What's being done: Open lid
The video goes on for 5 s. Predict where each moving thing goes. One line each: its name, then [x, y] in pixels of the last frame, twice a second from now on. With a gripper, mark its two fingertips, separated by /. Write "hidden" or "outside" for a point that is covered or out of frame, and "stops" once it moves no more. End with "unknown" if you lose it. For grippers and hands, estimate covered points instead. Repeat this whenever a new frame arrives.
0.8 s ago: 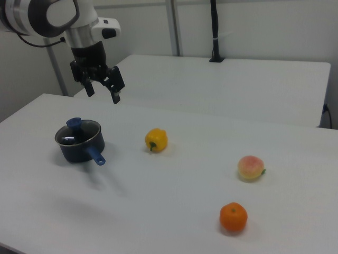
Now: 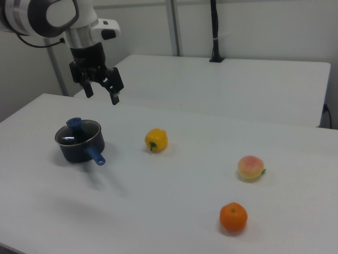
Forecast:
gripper: [115, 103]/[91, 97] [106, 107]/[82, 102] [79, 109]/[60, 103] [71, 111]/[58, 101] [78, 118]/[64, 108] [84, 122]/[69, 116] [82, 124]/[68, 118] [81, 124]/[69, 120] [80, 124]/[70, 121] [83, 119]/[72, 116] [87, 116]/[76, 114]

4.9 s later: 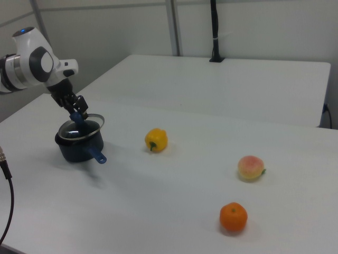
glass lid with blue knob: [81, 126] [89, 139] [96, 151] [104, 169] [113, 196] [120, 209] [121, 211] stops
gripper: [85, 118]/[74, 115] [93, 114]/[79, 112] [101, 128]/[84, 128] [113, 157]/[94, 157] [122, 186]/[103, 185] [127, 198]/[109, 196] [128, 198]/[107, 196] [124, 183]/[97, 180] [85, 113]/[55, 109] [90, 104]/[63, 100] [110, 102]/[84, 98]

